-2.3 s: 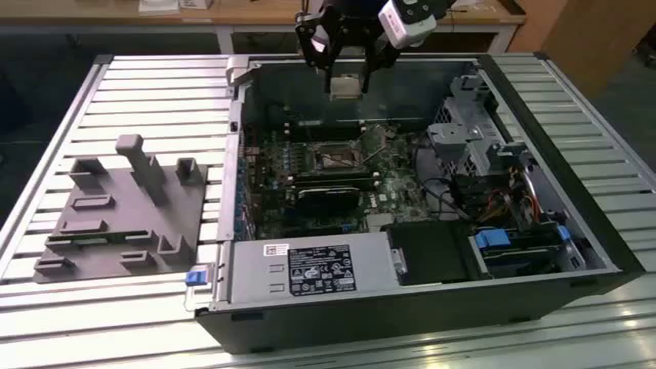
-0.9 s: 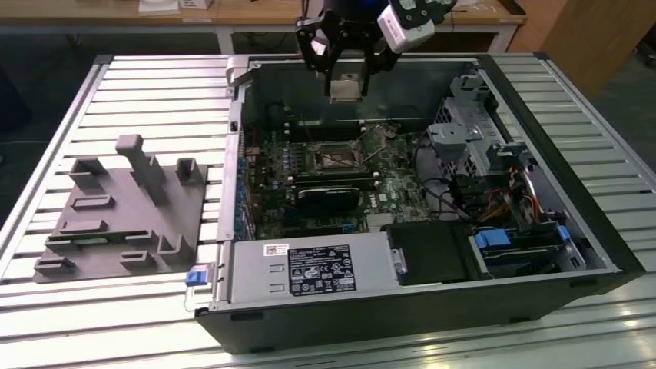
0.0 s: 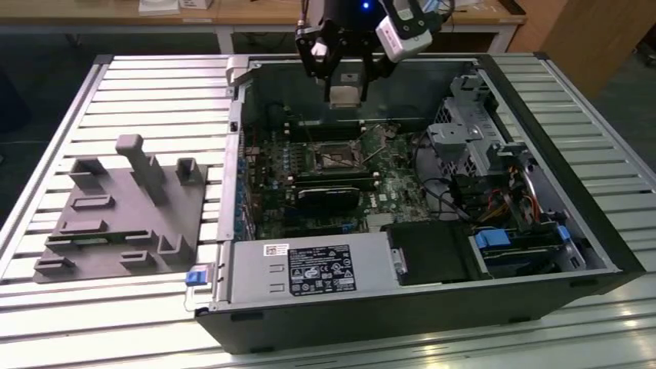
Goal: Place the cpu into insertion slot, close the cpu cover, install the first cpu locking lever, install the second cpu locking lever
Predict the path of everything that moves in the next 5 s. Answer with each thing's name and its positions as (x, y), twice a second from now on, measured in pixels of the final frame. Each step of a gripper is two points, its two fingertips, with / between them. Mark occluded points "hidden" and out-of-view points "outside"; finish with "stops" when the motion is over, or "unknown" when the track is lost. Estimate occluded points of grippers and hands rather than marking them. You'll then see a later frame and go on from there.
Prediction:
silver square CPU: (344, 96) (344, 100) (343, 105) (343, 109) (342, 113) (342, 116) (341, 117) (341, 119) stops
gripper: (359, 106)/(329, 106) (358, 110)/(329, 110) (357, 114)/(329, 115) (356, 119)/(328, 119) (356, 122)/(328, 122) (355, 124)/(328, 124) (355, 125)/(327, 125) stops

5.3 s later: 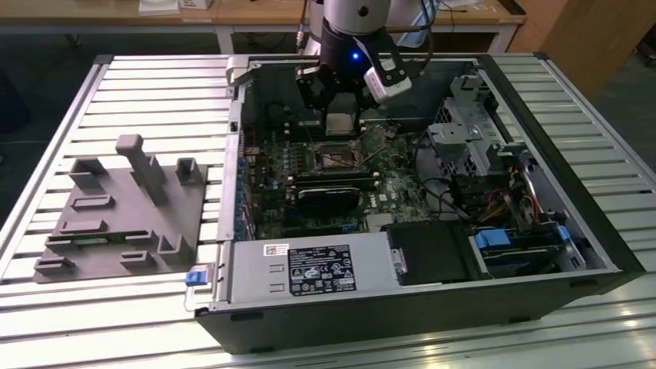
gripper: (352, 130)/(326, 130) (352, 131)/(326, 131) (352, 133)/(326, 132) (353, 135)/(327, 132) (354, 137)/(328, 132) (354, 139)/(329, 133) (355, 141)/(330, 133) (355, 143)/(331, 133) stops

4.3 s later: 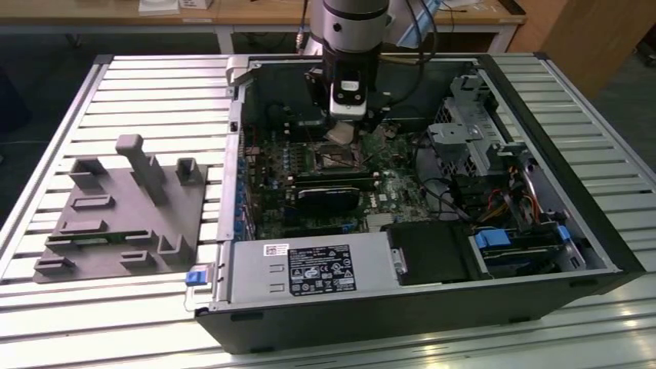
gripper: (355, 145)/(333, 134) (355, 147)/(335, 134) (355, 148)/(336, 134) (355, 150)/(338, 135) (355, 151)/(339, 135) (354, 152)/(341, 135) (354, 153)/(342, 136) stops

